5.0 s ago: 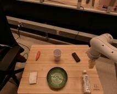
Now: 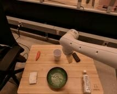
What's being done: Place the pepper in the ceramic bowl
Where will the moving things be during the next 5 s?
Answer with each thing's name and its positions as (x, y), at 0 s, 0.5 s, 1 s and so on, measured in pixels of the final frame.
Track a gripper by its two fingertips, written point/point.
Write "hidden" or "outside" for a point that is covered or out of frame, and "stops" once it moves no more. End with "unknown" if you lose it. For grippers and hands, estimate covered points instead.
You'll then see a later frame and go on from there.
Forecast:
robot's right gripper: (69, 63)/(62, 51) (66, 62)/(59, 51) (60, 60)/(53, 50) (57, 60)/(49, 50) (55, 59)/(46, 50) (53, 58)/(44, 50) (51, 57)/(42, 50) (50, 57)/(40, 50) (48, 57)/(39, 51) (47, 58)/(37, 52) (46, 58)/(36, 53)

